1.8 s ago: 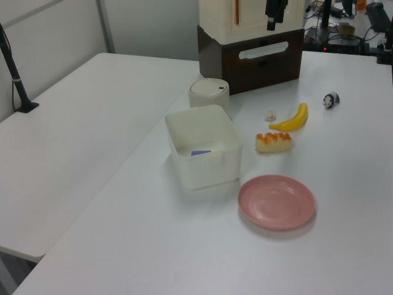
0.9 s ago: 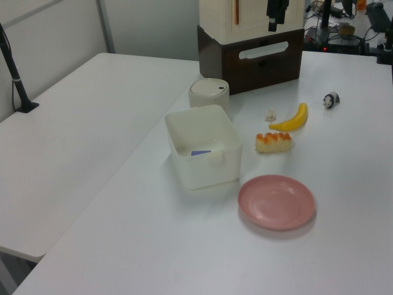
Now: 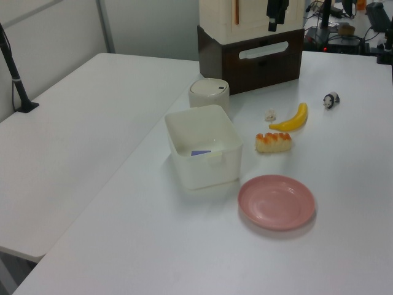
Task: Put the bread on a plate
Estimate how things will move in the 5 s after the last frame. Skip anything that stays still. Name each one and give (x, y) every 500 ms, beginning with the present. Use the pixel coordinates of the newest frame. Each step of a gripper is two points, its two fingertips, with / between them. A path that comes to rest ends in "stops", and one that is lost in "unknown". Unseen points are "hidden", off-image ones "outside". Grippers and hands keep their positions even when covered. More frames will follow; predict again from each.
bread loaf with orange top: (273, 143) (273, 143) (273, 143) (273, 143) (273, 143) (273, 143) (273, 143) (273, 143) (273, 143) (273, 142) (277, 133)
gripper: (280, 25)/(272, 32) (280, 25)/(272, 32) (280, 26)/(272, 33) (277, 49)/(274, 62) (278, 74)/(280, 92) (264, 116)/(268, 137) (258, 121)/(259, 142) (264, 123)/(266, 144) (270, 129)/(273, 150) (273, 137)/(274, 145) (275, 134)/(275, 138)

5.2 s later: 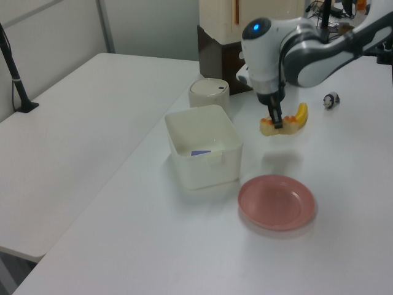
bread loaf with orange top: (279, 126) (286, 123) (279, 139) (279, 182) (281, 192) (280, 205) stops
gripper: (278, 123)/(279, 127) (286, 119)/(287, 122) (277, 135)/(276, 139) (278, 177)/(278, 182) (279, 183)/(279, 192) (277, 173)/(278, 196) (272, 113)/(273, 131) (278, 67)/(279, 81) (282, 35)/(278, 45) (278, 26)/(270, 36) (280, 27)/(269, 36)

